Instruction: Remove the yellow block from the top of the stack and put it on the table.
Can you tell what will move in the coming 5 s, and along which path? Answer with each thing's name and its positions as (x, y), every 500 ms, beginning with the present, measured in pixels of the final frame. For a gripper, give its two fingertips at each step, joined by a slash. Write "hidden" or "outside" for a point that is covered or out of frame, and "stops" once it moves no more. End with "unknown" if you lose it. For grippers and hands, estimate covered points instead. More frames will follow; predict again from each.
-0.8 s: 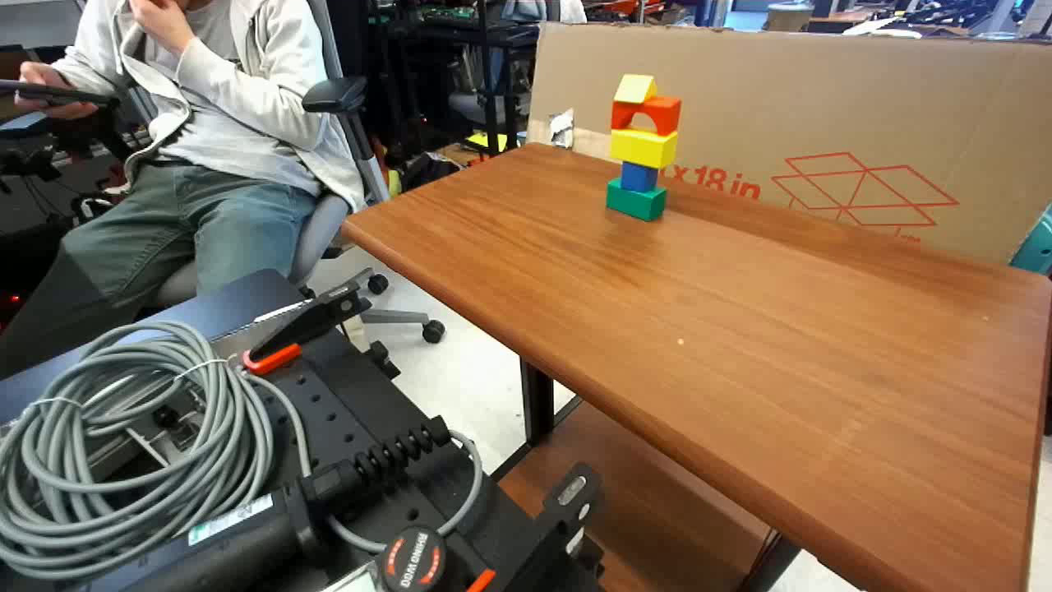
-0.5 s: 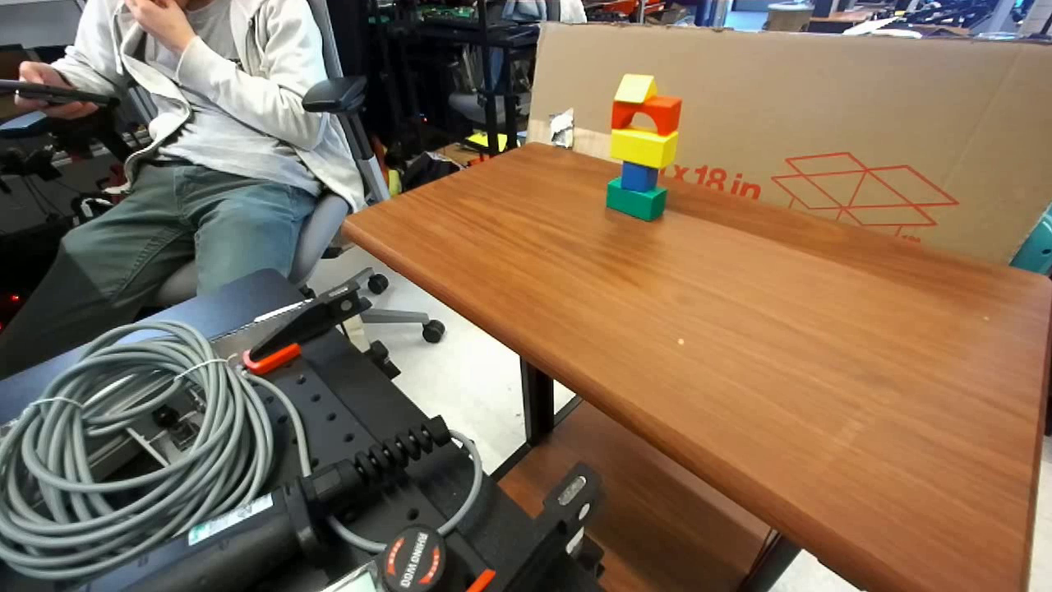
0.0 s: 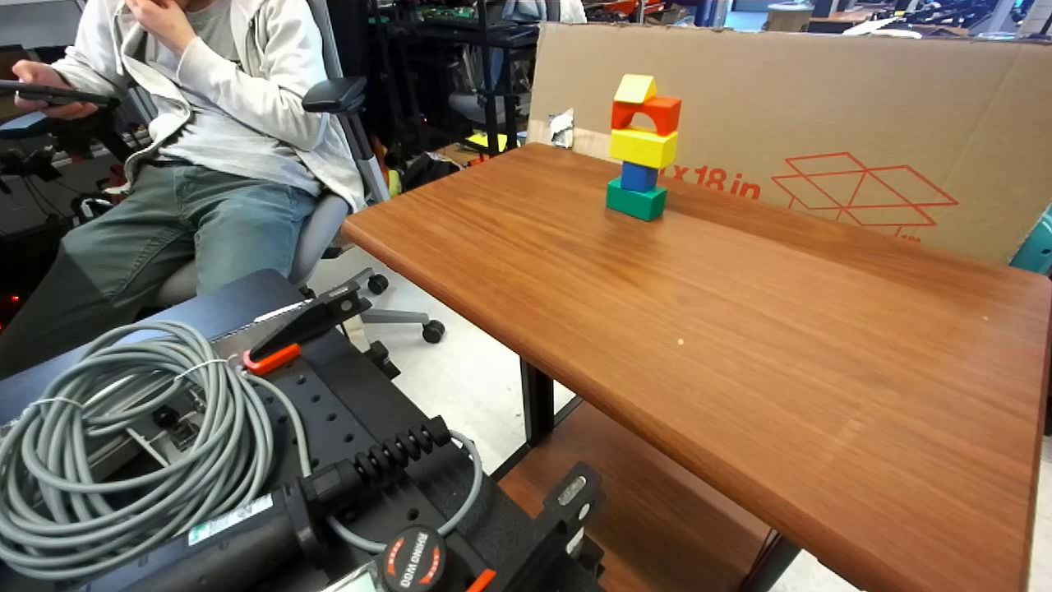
robot gripper: outside outside outside outside outside outside outside (594, 54)/(678, 60) (603, 69)/(665, 75) (613, 84)/(652, 89) (615, 79)/(648, 82)

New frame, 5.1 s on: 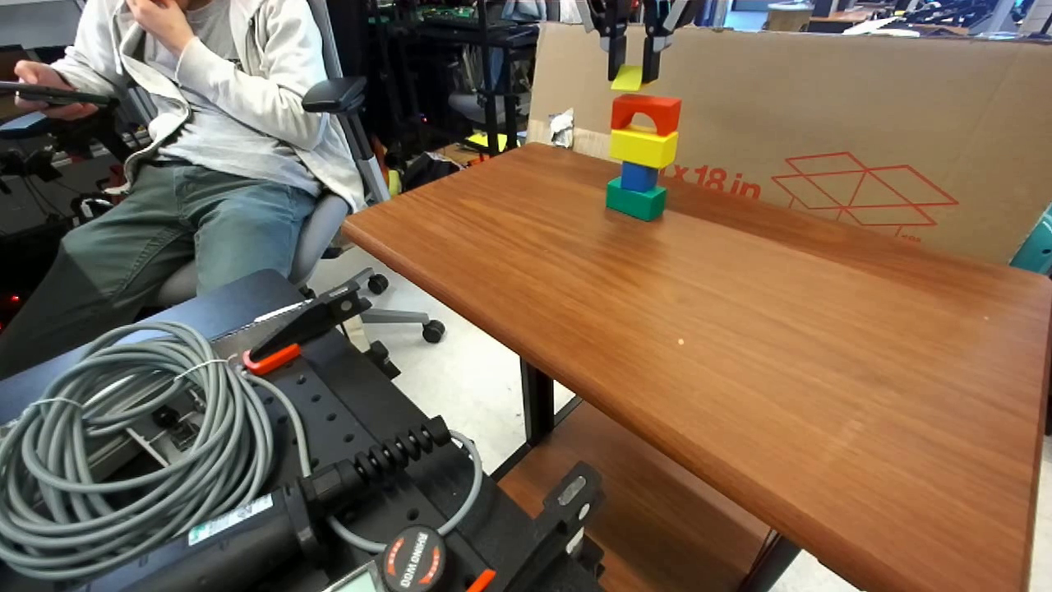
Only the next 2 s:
yellow triangular block: (631, 79) (545, 77) (499, 154) (470, 218) (470, 238)
robot gripper: (615, 77)/(648, 81) (530, 76)/(561, 81) (485, 151)/(514, 160) (455, 211)/(485, 223) (450, 222)/(487, 237)

